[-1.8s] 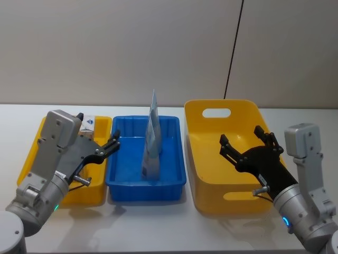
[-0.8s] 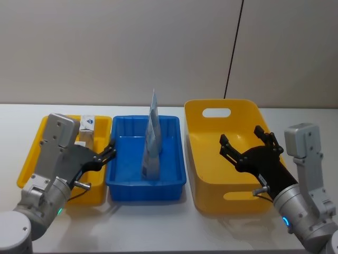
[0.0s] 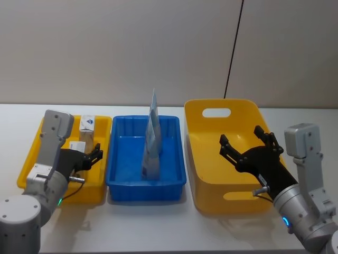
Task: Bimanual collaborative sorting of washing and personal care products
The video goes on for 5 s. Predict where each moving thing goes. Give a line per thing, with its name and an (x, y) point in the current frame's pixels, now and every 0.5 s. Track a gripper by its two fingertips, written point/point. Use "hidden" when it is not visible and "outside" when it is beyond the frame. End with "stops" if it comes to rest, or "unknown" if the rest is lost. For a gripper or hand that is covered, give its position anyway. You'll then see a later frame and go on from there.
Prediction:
white patterned tissue pack: (77, 161) (77, 161) (77, 161) (77, 161) (77, 161) (77, 161) (78, 160) (78, 155) (82, 127) (89, 105) (109, 99)
robot's left gripper: (62, 138)/(96, 146) (59, 134)/(92, 141) (60, 140)/(93, 147) (60, 144)/(93, 152) (62, 150)/(94, 159) (66, 156)/(89, 162) (71, 158)/(83, 161) (71, 152)/(83, 156) (74, 125)/(85, 132) (85, 93)/(95, 102) (105, 78)/(114, 89)

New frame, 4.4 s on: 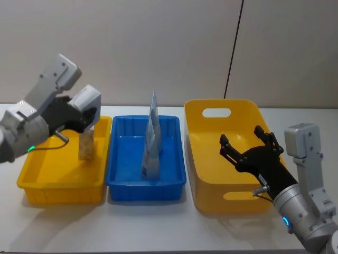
white patterned tissue pack: (85, 106) (105, 100) (125, 94) (145, 95) (161, 106) (168, 115) (170, 117) stops
robot's left gripper: (81, 99)/(92, 108) (100, 80)/(109, 90) (124, 78)/(132, 89) (146, 84)/(151, 96) (163, 95)/(166, 108) (170, 103)/(172, 116) (172, 106)/(173, 119) stops
robot's right gripper: (223, 137)/(257, 127) (223, 137)/(257, 127) (223, 137)/(257, 127) (223, 137)/(257, 127) (223, 137)/(257, 127) (223, 137)/(257, 127) (223, 137)/(257, 127) (213, 134)/(246, 122) (200, 129)/(229, 114) (189, 127)/(213, 104) (192, 127)/(208, 96)

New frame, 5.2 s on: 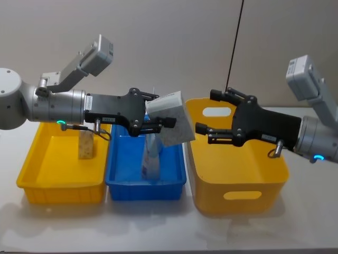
white patterned tissue pack: (171, 119) (171, 119) (171, 119) (171, 119) (171, 119) (170, 119) (170, 119) (169, 120) (168, 121) (168, 123) (178, 128)
robot's left gripper: (173, 107)/(174, 120) (173, 107)/(174, 120) (173, 107)/(174, 120) (173, 107)/(174, 120) (173, 107)/(174, 120) (173, 107)/(174, 120) (172, 107)/(174, 120) (173, 107)/(174, 120) (174, 103)/(176, 124) (172, 97)/(176, 130) (168, 94)/(173, 127)
robot's right gripper: (196, 126)/(211, 92) (198, 131)/(210, 94) (191, 138)/(201, 102) (183, 136)/(194, 101) (169, 138)/(181, 103) (161, 137)/(171, 108) (161, 131)/(167, 115) (161, 130)/(166, 116) (160, 130)/(165, 118) (160, 132)/(166, 120) (171, 136)/(176, 124)

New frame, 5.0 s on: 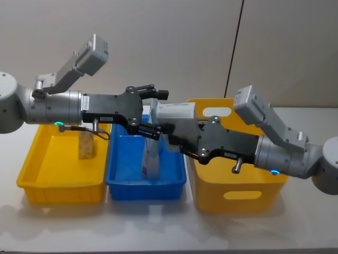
white patterned tissue pack: (178, 128) (196, 117) (213, 112) (231, 108) (245, 114) (250, 141) (245, 161) (236, 165) (227, 169) (223, 170) (223, 170)
robot's left gripper: (168, 94)/(173, 127) (164, 91)/(171, 123) (162, 90)/(170, 121) (162, 90)/(169, 121) (161, 90)/(169, 121) (161, 90)/(169, 121) (161, 90)/(169, 121) (160, 90)/(168, 121) (150, 89)/(161, 118) (139, 90)/(154, 117) (134, 92)/(150, 117)
robot's right gripper: (171, 136)/(176, 124) (188, 125)/(194, 114) (207, 113)/(216, 103) (223, 110)/(234, 103) (239, 119)/(250, 113) (241, 127)/(262, 119) (238, 132)/(270, 120) (239, 132)/(271, 120) (239, 133)/(271, 121) (239, 133)/(271, 121) (236, 131)/(268, 120)

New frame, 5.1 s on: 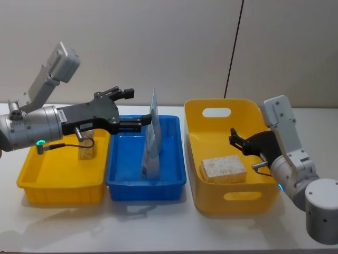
robot's right gripper: (233, 130)/(266, 118) (213, 124)/(245, 110) (190, 126)/(219, 108) (166, 139)/(191, 118) (158, 148)/(184, 128) (148, 156)/(176, 136) (142, 156)/(170, 137) (140, 155)/(167, 137) (135, 153)/(162, 136) (136, 149)/(156, 136) (143, 144)/(150, 140)

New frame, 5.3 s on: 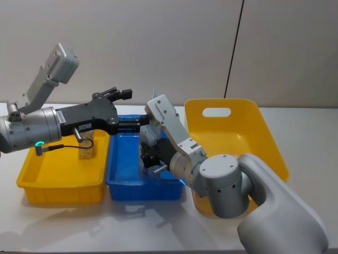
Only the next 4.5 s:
light blue and white tube: (148, 151) (151, 147) (161, 131) (181, 101) (210, 72) (229, 71) (221, 130) (214, 124) (210, 121) (210, 121)
robot's right gripper: (144, 144)/(149, 141) (146, 141)/(151, 139) (160, 121)/(165, 118) (182, 91)/(187, 89) (214, 61)/(219, 60) (232, 62)/(237, 61) (232, 67)/(246, 64) (225, 71)/(256, 64) stops

